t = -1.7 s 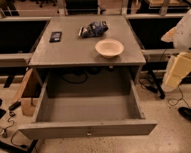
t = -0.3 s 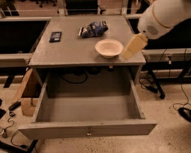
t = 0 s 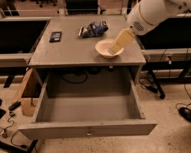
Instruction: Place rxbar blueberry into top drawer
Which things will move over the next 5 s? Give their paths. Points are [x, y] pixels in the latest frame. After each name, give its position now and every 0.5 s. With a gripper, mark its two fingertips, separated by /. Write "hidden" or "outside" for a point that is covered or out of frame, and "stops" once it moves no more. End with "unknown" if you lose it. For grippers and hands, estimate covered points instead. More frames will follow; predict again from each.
robot gripper with yellow fingers: [111, 52]/[130, 27] [110, 51]/[129, 27] [99, 44]/[120, 24] [84, 33]/[106, 18] [68, 20]/[90, 10] [65, 17]/[86, 9] [62, 14]/[83, 7] [58, 13]/[78, 7] [51, 21]/[70, 15] [48, 28]/[66, 22] [47, 33]/[64, 27]

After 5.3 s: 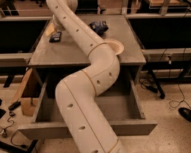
dark blue rxbar blueberry bar: [56, 37] [56, 37] [55, 37] [55, 37] [55, 36] [55, 36] [54, 36] [56, 35] [62, 30] [75, 23] [80, 20]
robot gripper with yellow fingers: [47, 35]/[64, 30] [48, 40]/[63, 33] [47, 41]/[62, 35] [47, 41]/[61, 35] [48, 40]/[59, 35] [49, 39]/[58, 36] [49, 39]/[56, 36] [51, 38]/[58, 34] [58, 33]/[65, 30] [71, 25]/[80, 21] [76, 23]/[86, 18]

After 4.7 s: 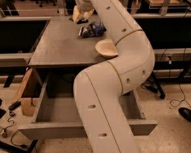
dark blue rxbar blueberry bar: [79, 20] [80, 20] [81, 21] [84, 7] hidden hidden hidden [85, 1] [80, 23] [77, 53] [83, 75]
robot gripper with yellow fingers: [76, 22]/[85, 18] [77, 23]/[86, 19] [77, 23]/[88, 19] [77, 9]/[90, 7] outside outside outside outside outside [72, 53]/[79, 54] [79, 75]/[86, 76]

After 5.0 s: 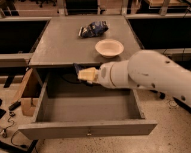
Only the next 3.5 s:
dark blue rxbar blueberry bar: [83, 75] [88, 84] [92, 92] [96, 98] [98, 98] [101, 101] [103, 109] [105, 114]
robot gripper with yellow fingers: [79, 75]/[86, 76] [84, 84]/[90, 84] [88, 93]/[94, 92] [91, 98]/[97, 97] [93, 98]/[99, 97] [93, 98]/[102, 97] [87, 97]/[105, 97] [83, 95]/[108, 95]

